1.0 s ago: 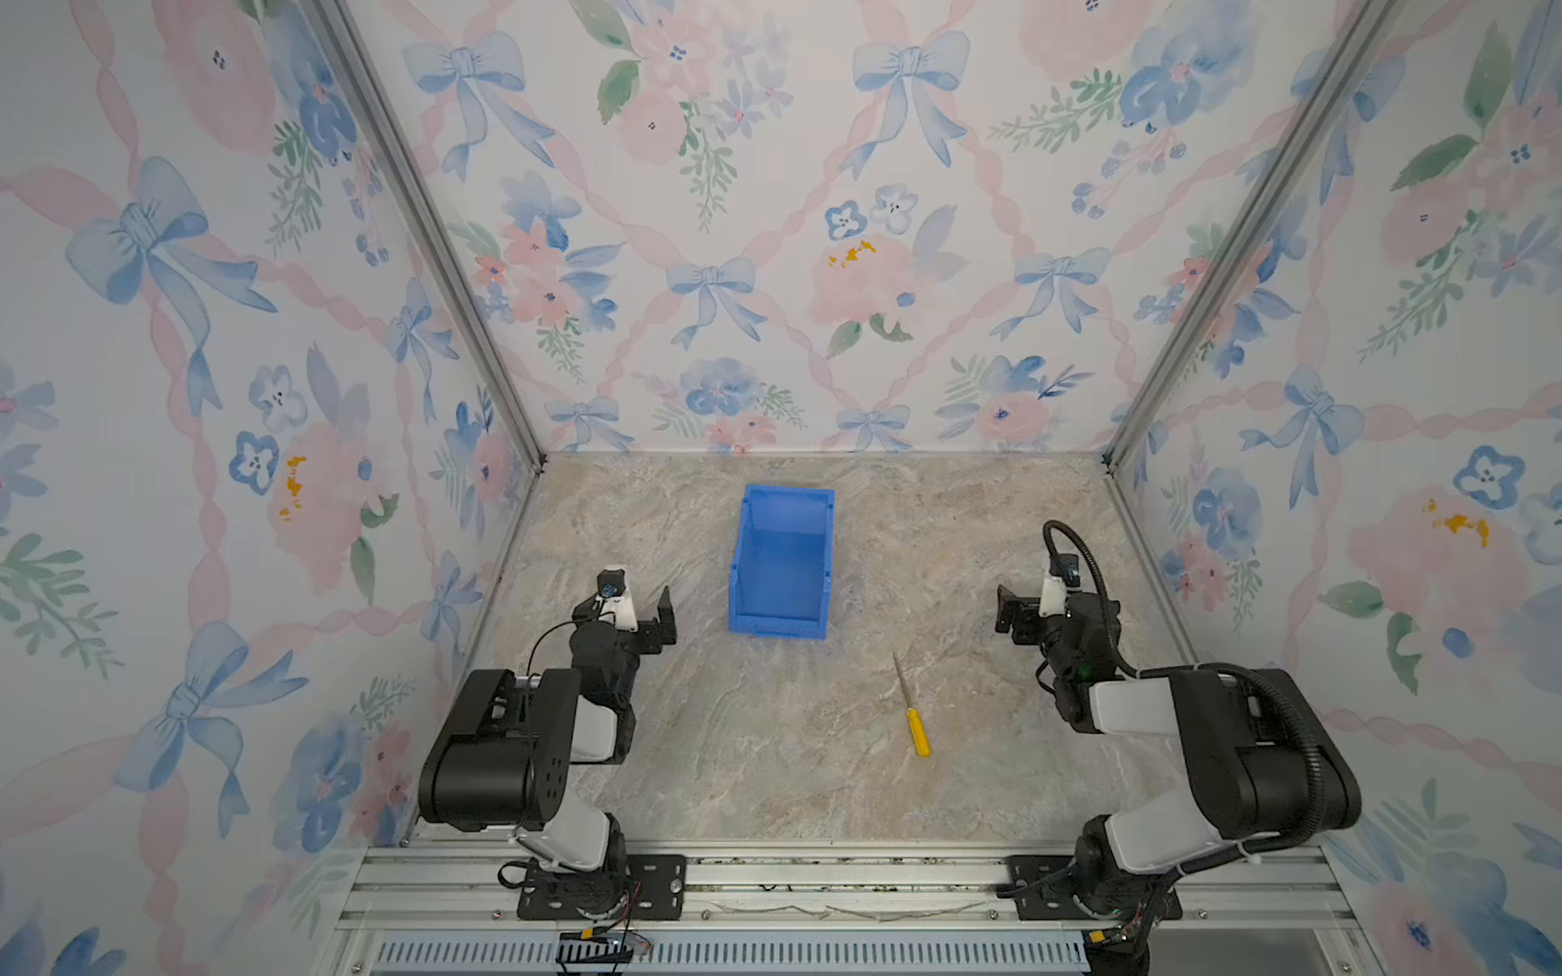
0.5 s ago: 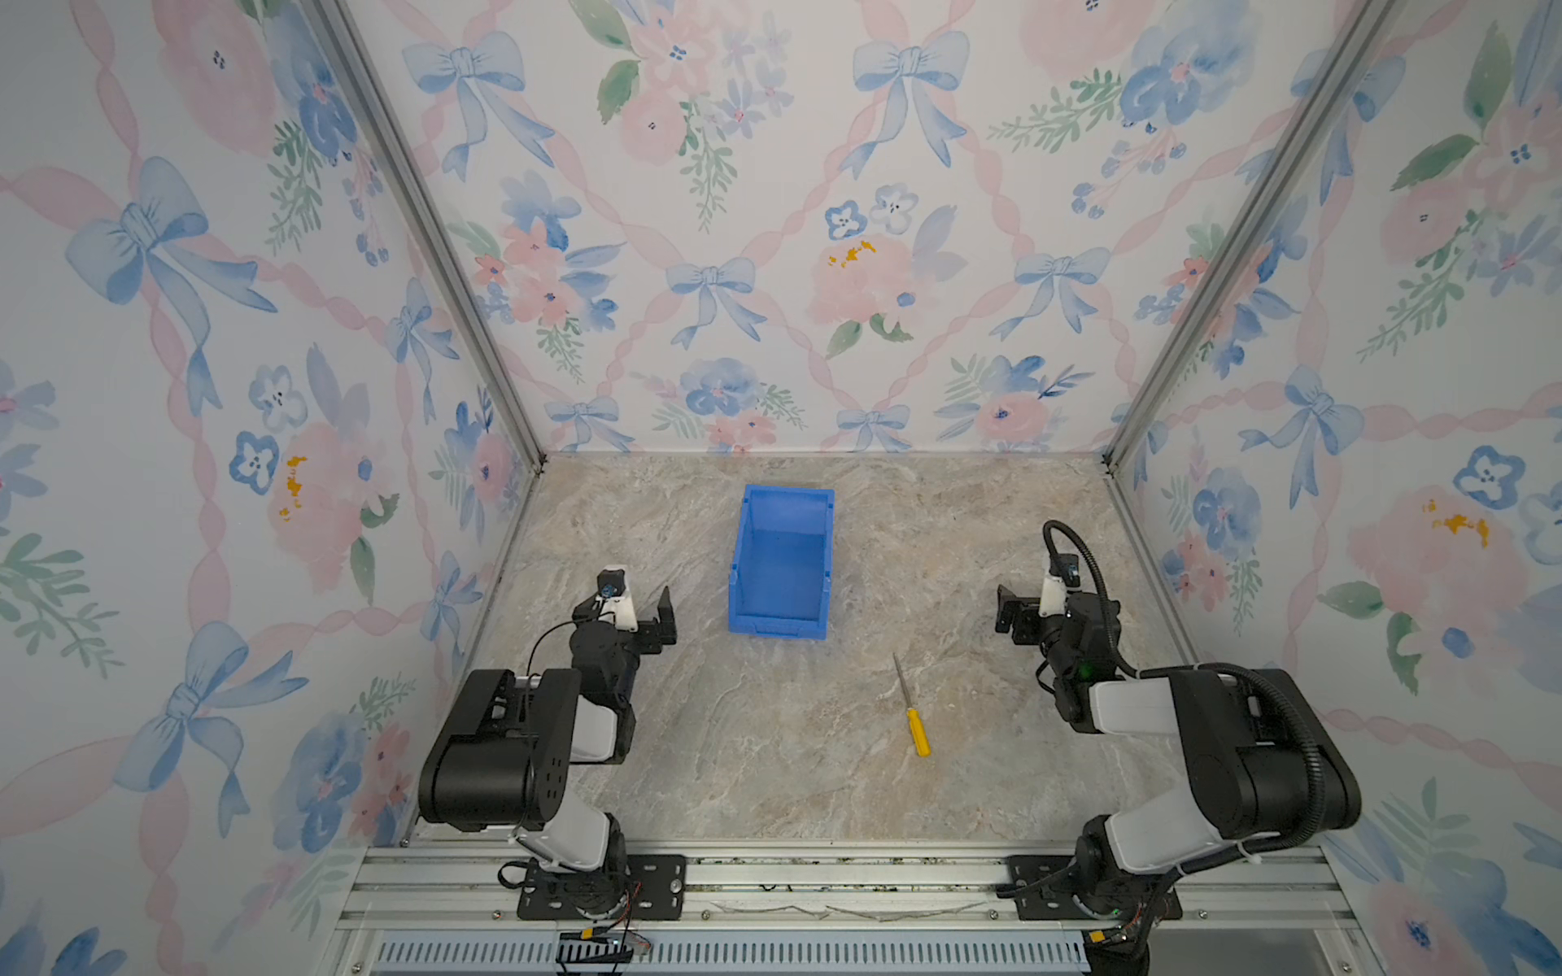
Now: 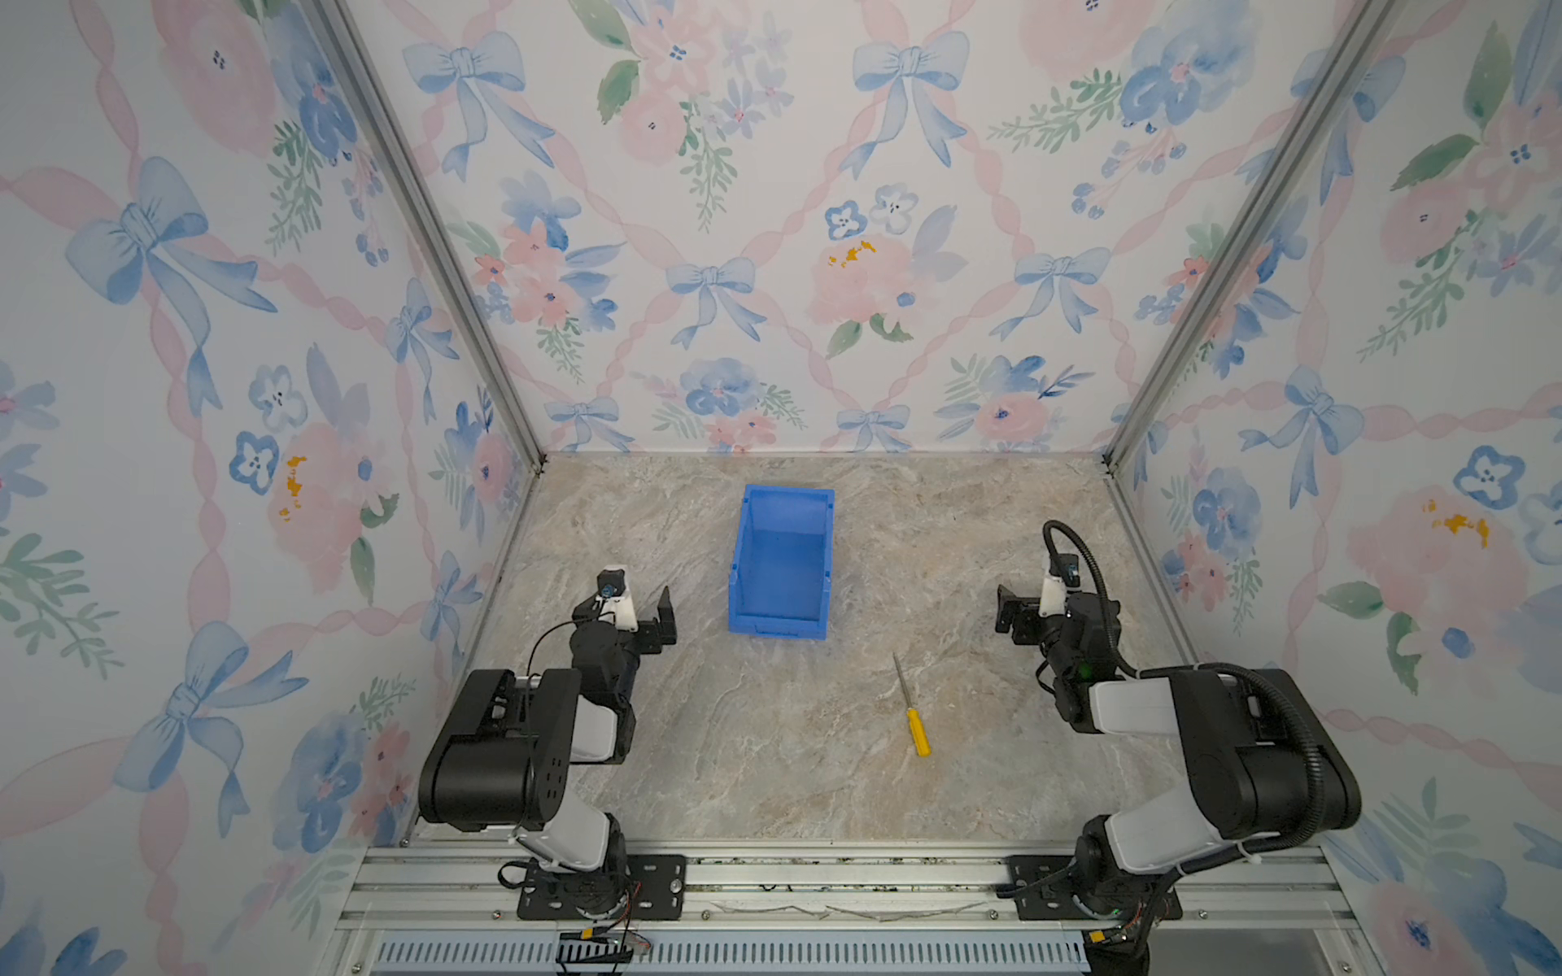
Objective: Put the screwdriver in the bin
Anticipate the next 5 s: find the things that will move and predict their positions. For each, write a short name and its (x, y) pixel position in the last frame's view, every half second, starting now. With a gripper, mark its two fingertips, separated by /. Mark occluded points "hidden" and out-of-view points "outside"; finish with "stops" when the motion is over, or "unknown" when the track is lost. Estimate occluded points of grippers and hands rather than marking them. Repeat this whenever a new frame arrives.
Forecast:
yellow-handled screwdriver: (910, 708) (910, 708) (910, 708) hidden hidden (910, 708) (910, 708) (910, 708) hidden hidden (788, 571)
left gripper: (610, 588)/(666, 586) (613, 573)/(671, 571) (623, 531)/(683, 530) (637, 535)/(696, 543) (653, 552)/(708, 568) (660, 559)/(714, 578) (663, 559)/(717, 580) (661, 560)/(715, 582) (655, 563)/(709, 583) (647, 566)/(703, 583) (642, 566)/(701, 581)
right gripper: (998, 586)/(1052, 588) (1008, 551)/(1062, 554) (986, 564)/(1041, 566) (948, 627)/(1004, 627) (907, 704)/(961, 700) (892, 732)/(945, 727) (899, 730)/(939, 725) (906, 730)/(930, 725) (890, 691)/(910, 686) (856, 620)/(876, 615) (786, 592)/(805, 590)

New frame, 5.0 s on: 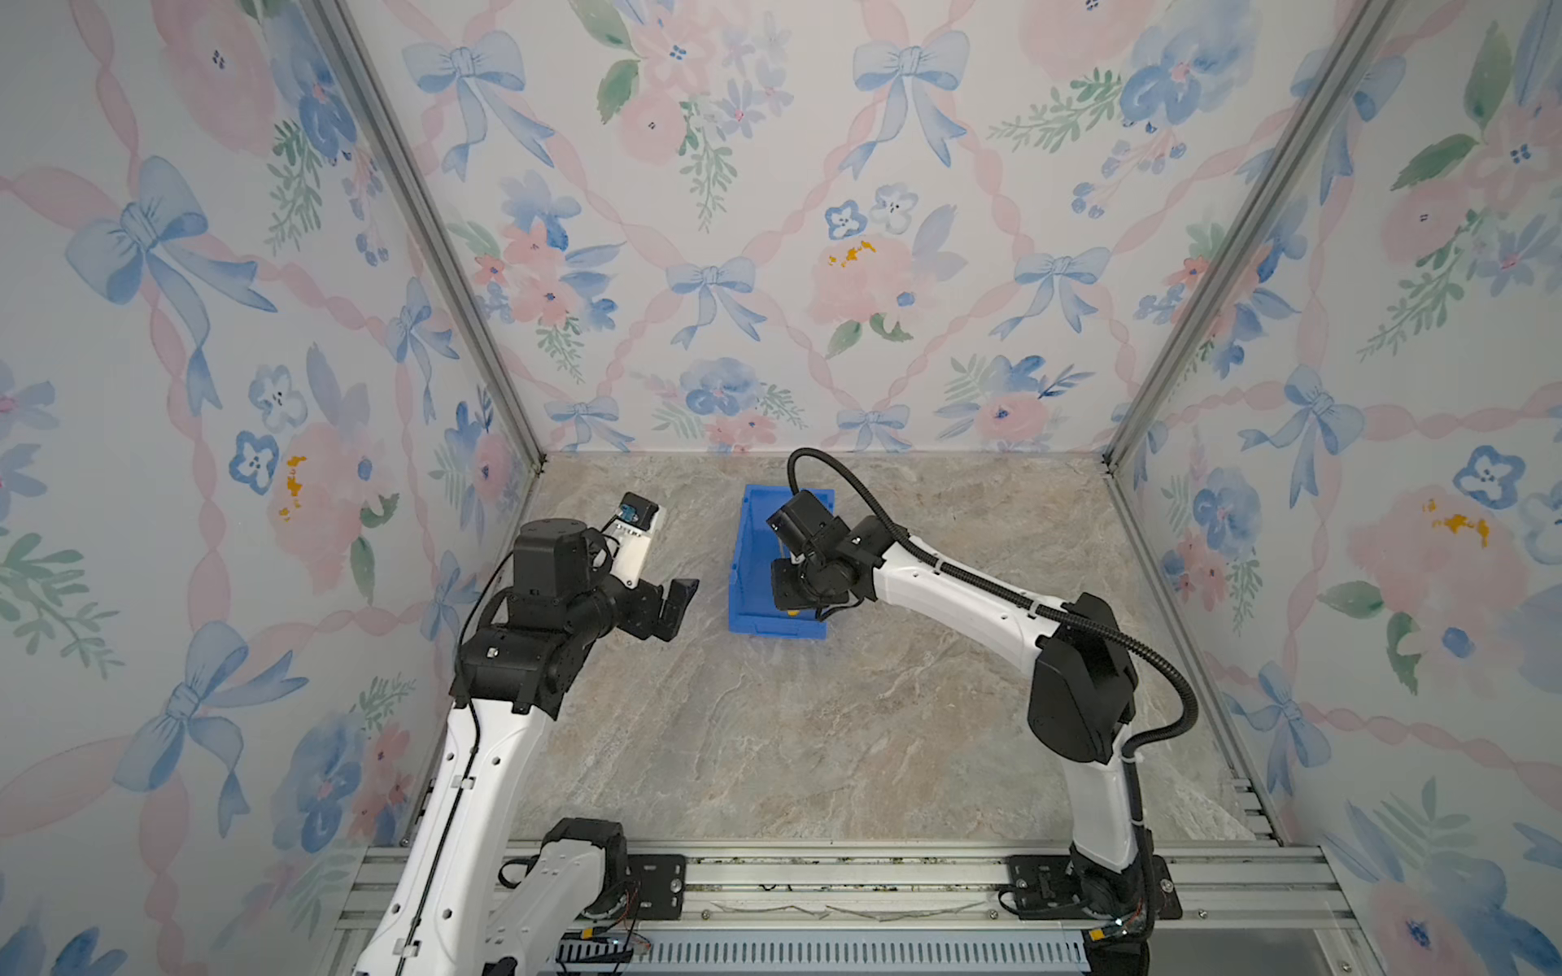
left gripper: (642, 566)/(700, 581) (649, 569)/(705, 588) (652, 569)/(708, 588) (652, 569)/(708, 588) (641, 571)/(698, 586) (624, 575)/(683, 582) (607, 579)/(668, 579) stops
right gripper: (781, 590)/(801, 588) (766, 583)/(786, 581) (761, 588)/(781, 586) (754, 588)/(790, 586) (794, 585)/(839, 583) (864, 579)/(917, 579) (935, 576)/(993, 579) (1002, 617)/(1061, 620) (1027, 617)/(1081, 619) (1021, 608)/(1075, 610) (1004, 585)/(1058, 588)

